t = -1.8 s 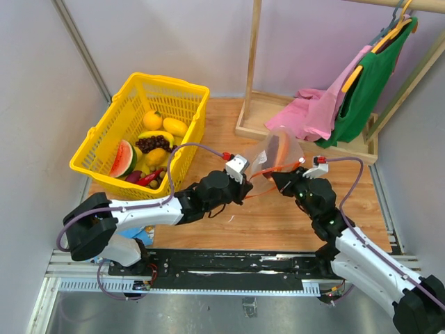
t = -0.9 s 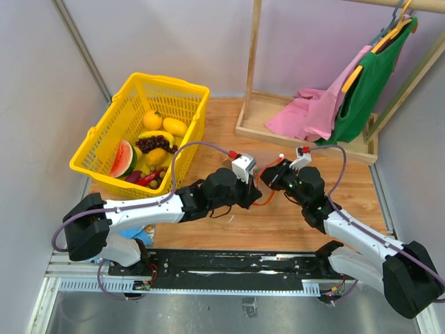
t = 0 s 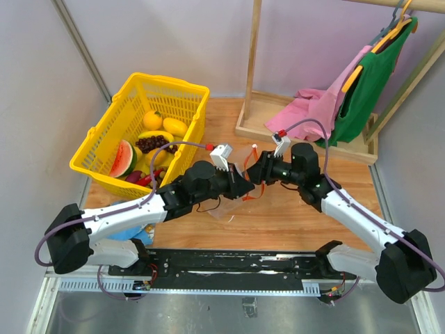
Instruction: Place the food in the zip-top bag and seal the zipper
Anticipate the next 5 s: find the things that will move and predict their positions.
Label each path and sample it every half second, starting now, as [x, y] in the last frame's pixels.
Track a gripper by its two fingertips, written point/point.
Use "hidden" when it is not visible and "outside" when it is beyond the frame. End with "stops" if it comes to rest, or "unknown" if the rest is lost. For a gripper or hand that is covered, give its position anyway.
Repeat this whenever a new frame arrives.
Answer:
clear zip-top bag with orange zipper: [236, 184] [236, 186] [236, 186] [252, 172] [265, 165] [270, 161] [266, 165] [264, 172] [261, 174] [258, 175] [257, 174]
orange and dark red food slice: hidden [238, 186] [238, 186] [253, 176] [265, 170] [267, 169] [263, 175] [263, 186] [258, 183] [256, 185] [255, 181]
robot's left gripper: [254, 185]/[254, 185] [253, 183]/[253, 183] [253, 183]/[253, 183] [252, 181]/[252, 181] [258, 176]/[258, 176] [258, 181]/[258, 181] [255, 184]/[255, 184] [245, 182]/[252, 183] [239, 167]/[251, 168] [248, 165]/[248, 165] [248, 162]/[248, 162]
robot's right gripper: [241, 175]/[247, 174] [260, 173]/[271, 171] [257, 180]/[260, 180] [259, 159]/[259, 159] [273, 150]/[273, 150] [281, 142]/[281, 142] [279, 142]/[279, 142] [267, 151]/[267, 151] [258, 154]/[258, 154] [257, 163]/[263, 161] [268, 173]/[270, 172]

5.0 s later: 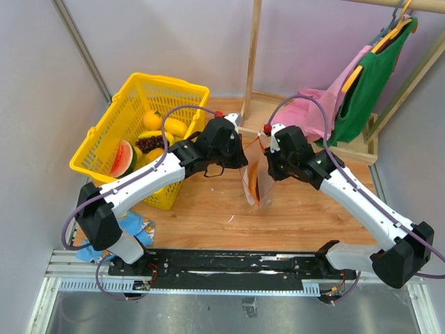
clear zip-top bag with orange zipper: [257, 174] [259, 171] [269, 170] [267, 174] [266, 174] [267, 176] [266, 177] [265, 177] [264, 176] [263, 173] [262, 170]
orange and dark red food slice: [254, 181] [257, 173] [270, 171] [268, 179] [266, 177] [267, 178] [265, 178] [264, 178] [263, 178] [263, 177] [261, 172]
watermelon slice: [124, 159] [124, 159] [124, 159] hidden [124, 159] [124, 159] [126, 159] [130, 155] [141, 133] [160, 119] [195, 120]
robot's left gripper: [247, 162]/[247, 162] [237, 165]/[237, 165] [222, 151]/[235, 152] [156, 128]/[182, 126] [127, 144]/[153, 142] [121, 158]/[144, 157] [122, 159]/[137, 160] [123, 154]/[138, 153] [130, 131]/[148, 126] [152, 114]/[167, 107] [194, 124]/[205, 120]
robot's right gripper: [269, 172]/[271, 172] [281, 158]/[281, 158] [277, 157]/[277, 157] [274, 158]/[274, 158] [271, 160]/[271, 160] [270, 163]/[270, 163] [269, 164]/[269, 164] [268, 165]/[268, 165] [267, 162]/[267, 162] [269, 158]/[269, 158] [267, 156]/[267, 156]

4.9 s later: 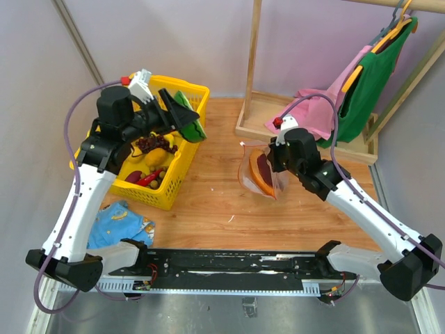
clear zip-top bag with orange zipper: [263, 170] [258, 169] [252, 170] [253, 168] [253, 168] [255, 175] [255, 175] [256, 174] [255, 174] [253, 174] [244, 177]
orange and dark red food slice: [262, 173] [257, 172] [253, 176] [255, 176] [256, 175] [257, 181] [257, 180] [258, 178] [258, 179] [255, 181] [239, 190]
watermelon slice: [189, 117] [229, 142] [240, 151] [245, 160] [247, 166] [247, 172] [246, 177] [244, 175] [242, 176] [241, 177] [238, 182]
robot's left gripper: [186, 119]/[198, 114] [227, 144]/[237, 141] [239, 153]/[250, 151] [244, 162]/[255, 160] [247, 169]/[258, 166] [244, 170]/[257, 166] [237, 169]/[252, 163] [221, 179]/[238, 174] [224, 186]/[232, 184] [229, 187]/[229, 187] [244, 162]/[244, 162]
robot's right gripper: [268, 156]/[268, 156] [262, 154]/[262, 154] [257, 153]/[257, 153] [256, 152]/[256, 152] [255, 151]/[255, 151] [255, 156]/[256, 156] [256, 156]/[256, 156] [256, 156]/[257, 156] [254, 157]/[255, 157] [254, 159]/[255, 159] [263, 153]/[264, 153]

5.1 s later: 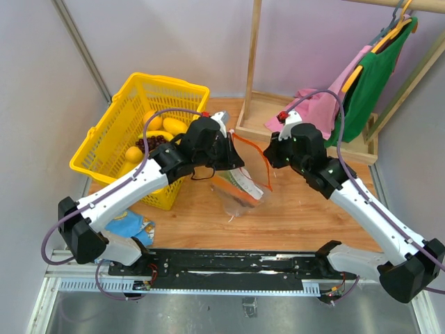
clear zip-top bag with orange zipper: [241, 178] [239, 182] [240, 182] [244, 179] [260, 168] [265, 170] [273, 171] [272, 171] stops
orange and dark red food slice: [234, 193] [234, 196] [234, 196] [238, 192] [259, 176] [264, 178] [272, 181] [272, 181] [269, 179] stops
watermelon slice: [237, 183] [235, 186] [236, 186] [239, 183] [258, 171] [266, 172] [272, 172] [272, 172] [270, 172] stops
robot's left gripper: [244, 164]/[244, 164] [243, 172]/[243, 172] [244, 170]/[244, 170] [244, 170]/[244, 170] [243, 169]/[243, 169] [239, 170]/[243, 170] [203, 147]/[221, 146] [147, 140]/[171, 135] [142, 151]/[164, 144] [147, 160]/[167, 152] [150, 160]/[166, 154]
robot's right gripper: [265, 152]/[265, 152] [275, 152]/[276, 152] [254, 160]/[264, 155] [254, 165]/[255, 164] [277, 152]/[277, 152] [279, 156]/[279, 156] [279, 156]/[279, 156] [277, 157]/[277, 157] [275, 158]/[275, 158] stops

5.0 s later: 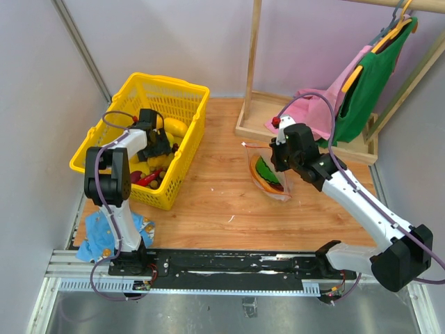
clear zip-top bag with orange zipper: [269, 172] [268, 172] [268, 172] [267, 172] [261, 173] [257, 174] [256, 175] [255, 176] [256, 176] stops
orange and dark red food slice: [268, 178] [267, 178] [267, 178] [266, 178] [260, 178] [254, 181] stops
watermelon slice: [267, 171] [267, 171] [267, 171] [266, 171] [262, 172] [256, 173] stops
yellow-orange mango: [156, 158] [154, 153] [158, 137] [175, 129] [221, 144] [241, 158] [246, 167] [249, 177] [250, 182] [253, 183] [254, 184]
robot's left gripper: [150, 160]/[167, 154] [147, 152]/[164, 146] [149, 127]/[166, 122] [173, 117]/[190, 116] [223, 129]/[238, 132] [239, 143]/[253, 141] [246, 157]/[259, 152] [242, 164]/[259, 157] [235, 153]/[253, 147] [203, 134]/[227, 131] [149, 130]/[176, 124]
robot's right gripper: [272, 159]/[272, 159] [271, 159]/[271, 159] [271, 159]/[271, 159] [269, 160]/[269, 160] [263, 161]/[263, 161] [258, 160]/[258, 160] [256, 162]/[256, 162] [256, 162]/[256, 162] [257, 163]/[257, 163] [259, 165]/[259, 165] [260, 165]/[260, 165]

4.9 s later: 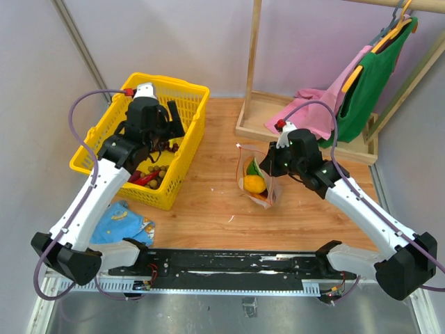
yellow-orange mango: [254, 184] [254, 184] [254, 185] [253, 186] [253, 186] [253, 186] [253, 185] [252, 183] [251, 183] [248, 184] [245, 182]
small round yellow fruit: hidden [133, 154] [134, 154] [135, 154] [136, 153] [139, 138] [153, 129] [195, 138] [237, 150] [247, 161] [246, 164]
robot's left gripper: [154, 129]/[180, 123] [131, 139]/[156, 137] [125, 151]/[146, 151] [127, 157]/[146, 157] [130, 156]/[144, 156] [129, 143]/[145, 142] [147, 128]/[164, 128] [192, 131]/[208, 138] [234, 144]/[247, 157] [244, 158]/[256, 170] [239, 155]/[253, 166]

